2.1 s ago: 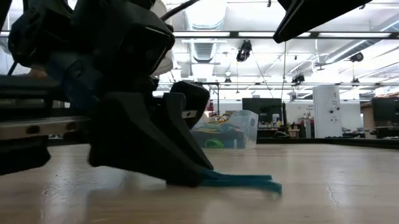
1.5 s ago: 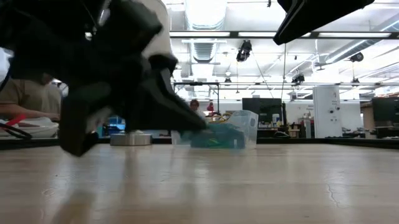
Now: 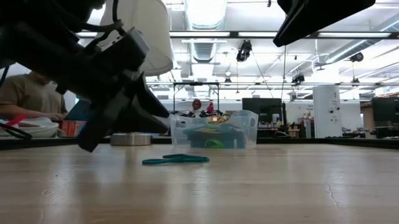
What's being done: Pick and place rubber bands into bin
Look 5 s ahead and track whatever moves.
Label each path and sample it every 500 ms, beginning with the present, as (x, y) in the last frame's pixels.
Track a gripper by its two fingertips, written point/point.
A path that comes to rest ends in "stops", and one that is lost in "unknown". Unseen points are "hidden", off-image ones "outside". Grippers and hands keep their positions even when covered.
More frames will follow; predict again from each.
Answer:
teal rubber band: (176, 159) (176, 159) (177, 159) (181, 144) (188, 106) (195, 69) (210, 71) (221, 103) (218, 125) stops
robot's left gripper: (166, 115)/(165, 128) (173, 132)/(165, 144) (181, 150)/(173, 160) (174, 162)/(174, 162) (189, 77)/(189, 77) (191, 25)/(191, 25) (206, 65)/(206, 65) (223, 80)/(223, 80) (218, 78)/(218, 78) (215, 77)/(215, 77) (212, 83)/(213, 83)

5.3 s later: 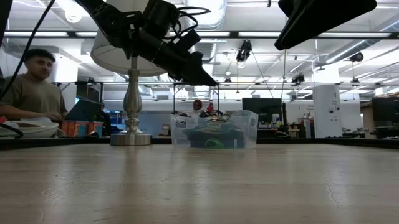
robot's left gripper: (211, 83)/(214, 83) (197, 79)/(200, 80) (162, 31)/(162, 28) (131, 3)/outside (128, 11)/(125, 5) (108, 22)/(101, 16) (102, 34)/(94, 28) stops
robot's right gripper: (283, 47)/(279, 49) (279, 43)/(275, 44) outside outside outside (311, 5)/(307, 9) (314, 17)/(311, 21) (315, 30)/(311, 33) (322, 21)/(317, 24) (310, 42)/(307, 45) (320, 30)/(316, 33)

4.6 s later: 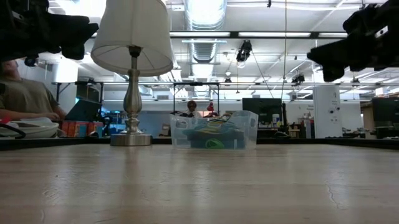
robot's left gripper: (101, 36)/(93, 31) (100, 35)/(92, 30) (101, 36)/(93, 31) (103, 49)/(96, 45) (108, 68)/(105, 67) (109, 79)/(106, 78) (105, 67)/(100, 64) (106, 73)/(101, 70) (107, 75)/(102, 73) (108, 78)/(103, 76) (108, 79)/(103, 76)
robot's right gripper: (310, 49)/(307, 52) (324, 24)/(320, 27) (324, 43)/(320, 47) (324, 47)/(320, 50) stops

